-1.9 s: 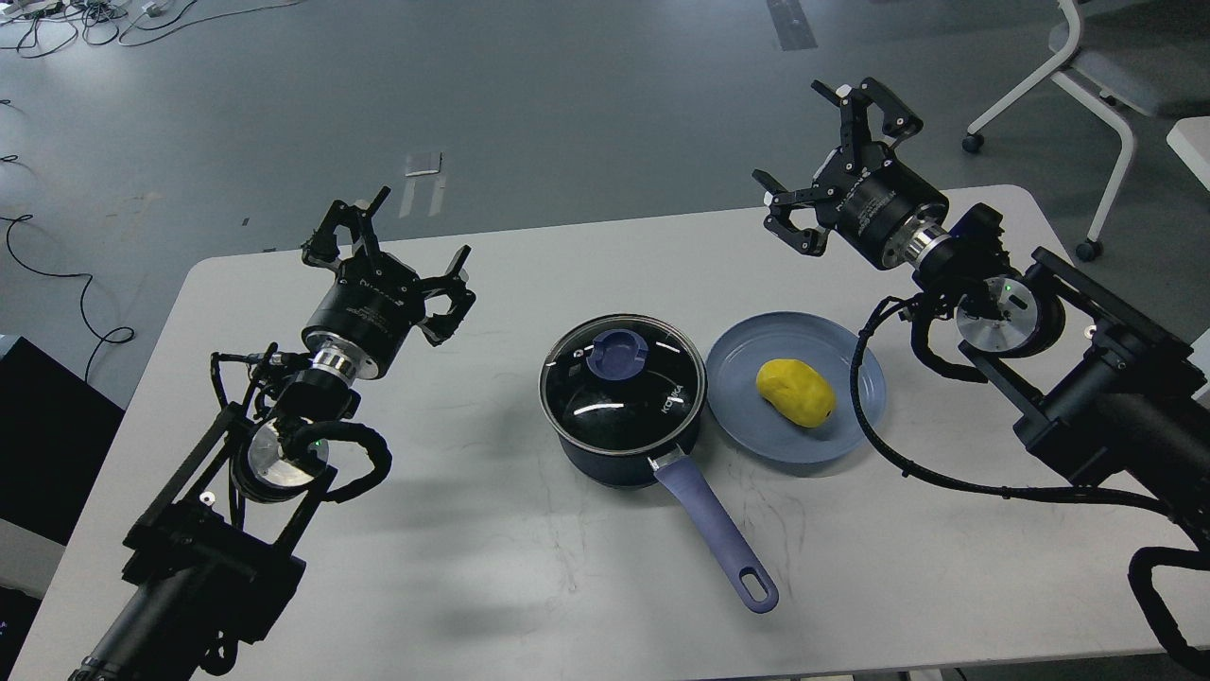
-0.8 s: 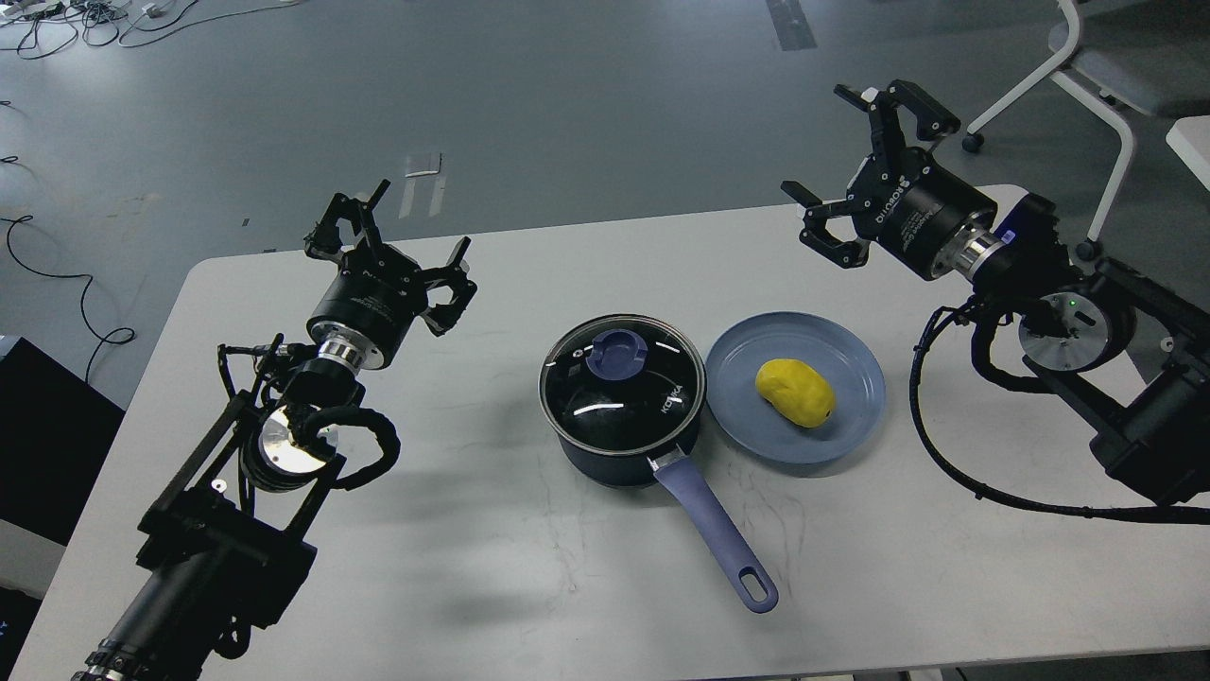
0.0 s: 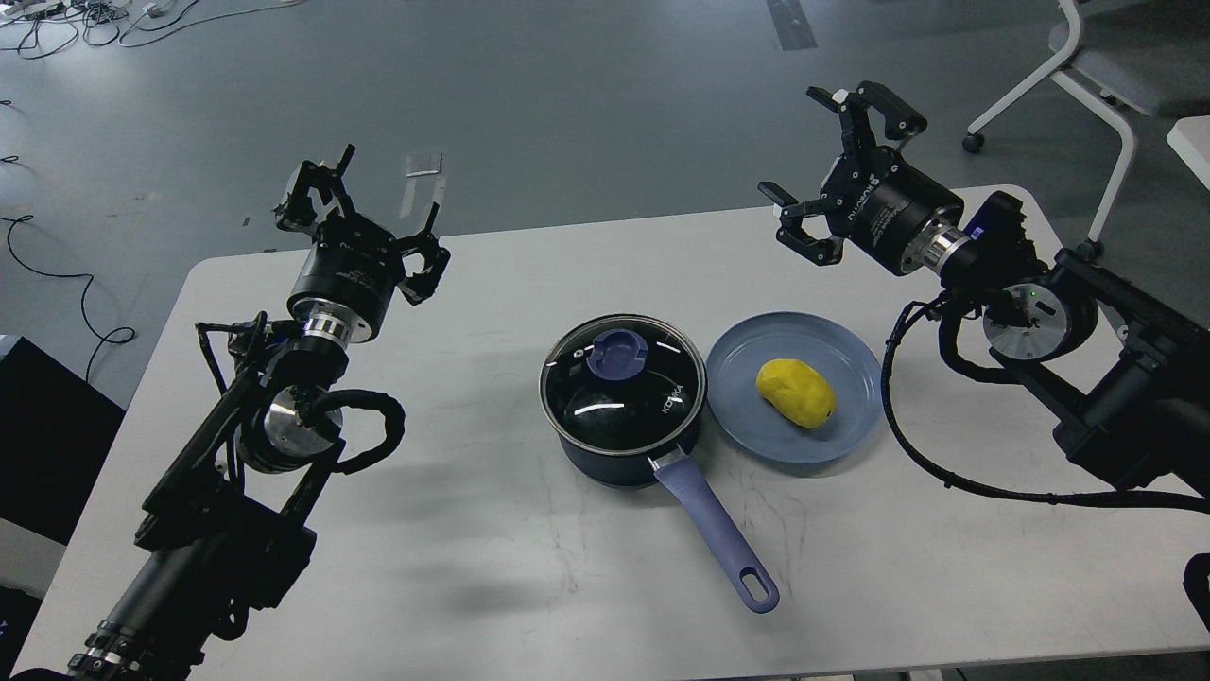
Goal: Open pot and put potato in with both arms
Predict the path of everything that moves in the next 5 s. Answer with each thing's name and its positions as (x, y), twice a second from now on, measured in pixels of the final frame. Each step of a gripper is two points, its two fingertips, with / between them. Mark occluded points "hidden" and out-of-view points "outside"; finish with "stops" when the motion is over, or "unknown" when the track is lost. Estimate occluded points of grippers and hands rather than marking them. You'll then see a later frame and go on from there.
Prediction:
robot's left gripper: (351, 147)/(431, 198) outside/(316, 54) (589, 106)/(548, 112) (714, 282)/(654, 218) (682, 318)/(626, 257) (683, 348)/(631, 283) (678, 364)/(626, 303) (666, 374)/(614, 316) (665, 373)/(624, 327) (666, 389)/(630, 346) (652, 362)/(640, 349)
robot's right gripper: (807, 88)/(759, 176) (835, 79)/(786, 168) (854, 64)/(798, 152) (903, 86)/(846, 168) (908, 118)/(854, 196) (914, 132)/(862, 208) (907, 141)/(857, 217) (904, 149)/(855, 224) (901, 161)/(854, 236) (903, 168)/(857, 242) (910, 172)/(864, 245)

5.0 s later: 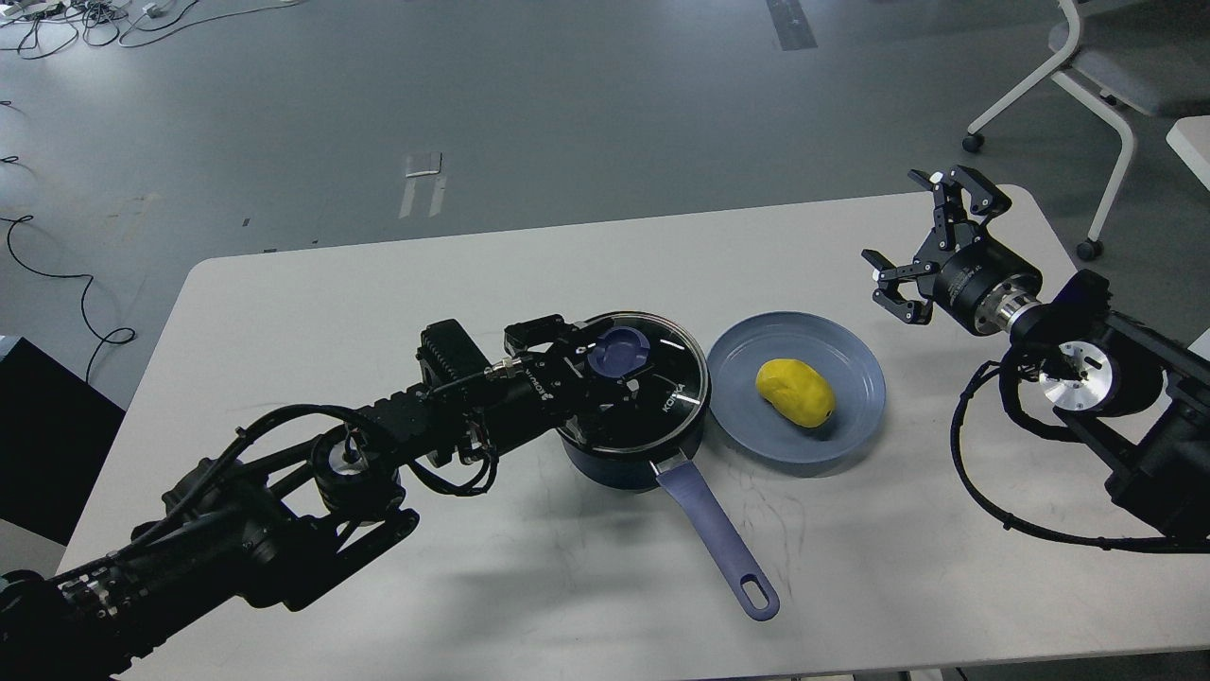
glass lid with blue knob: (628, 380) (630, 343) (495, 364) (401, 393) (415, 410) (427, 426) stops
robot's left gripper: (652, 361)/(640, 348) (648, 317)/(635, 304) (481, 295)/(468, 284) (411, 372)/(396, 364) (438, 399)/(406, 381) (453, 424)/(400, 393) (384, 141)/(349, 172) (351, 75)/(384, 158) (388, 75)/(421, 161) (382, 71)/(415, 156) (377, 74)/(410, 159)
robot's right gripper: (910, 171)/(864, 245) (914, 167)/(867, 241) (911, 165)/(864, 239) (894, 178)/(852, 251) (899, 178)/(856, 251) (902, 179)/(860, 252) (825, 190)/(818, 262) (776, 284)/(819, 299) (776, 371)/(825, 356) (764, 409)/(810, 382) (775, 410)/(785, 401)

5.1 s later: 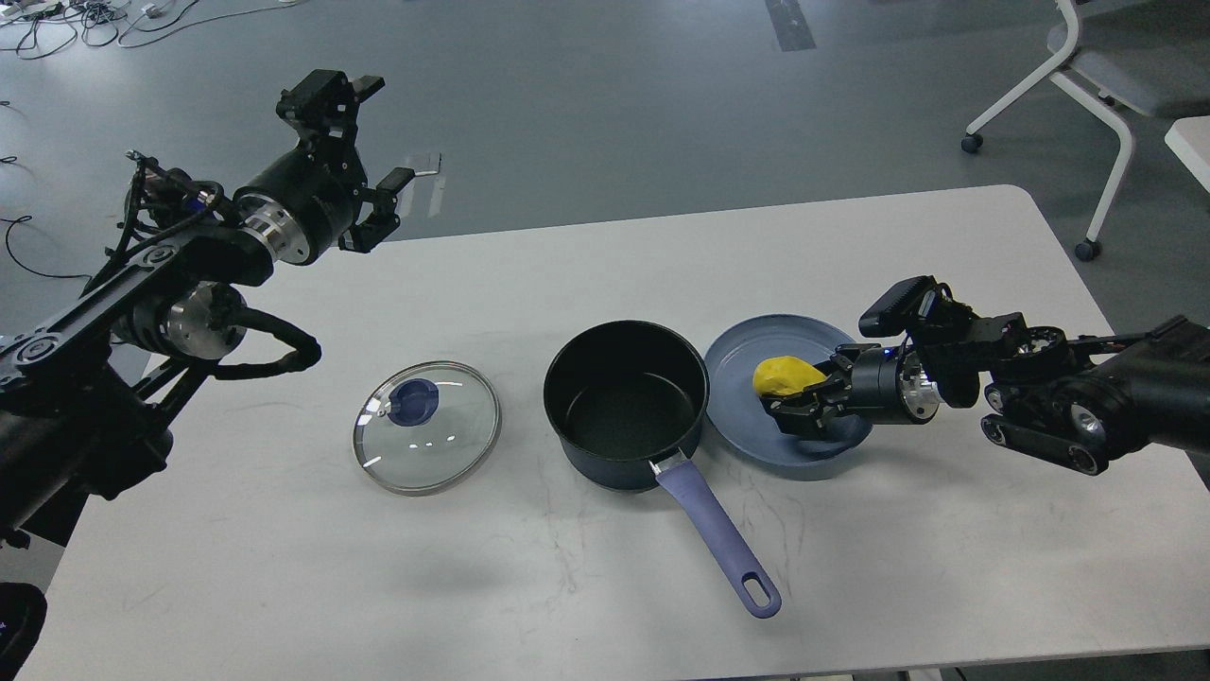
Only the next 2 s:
yellow potato: (790, 384) (771, 339) (754, 286) (684, 337) (606, 429)
robot's left gripper: (375, 75)/(407, 160) (377, 83)/(409, 167) (383, 89)/(414, 171) (385, 91)/(416, 174) (382, 103)/(413, 184)
robot's right gripper: (772, 408)/(779, 401) (750, 397)/(755, 392) (735, 318)/(741, 313) (592, 357)/(607, 329) (587, 393)/(621, 335)

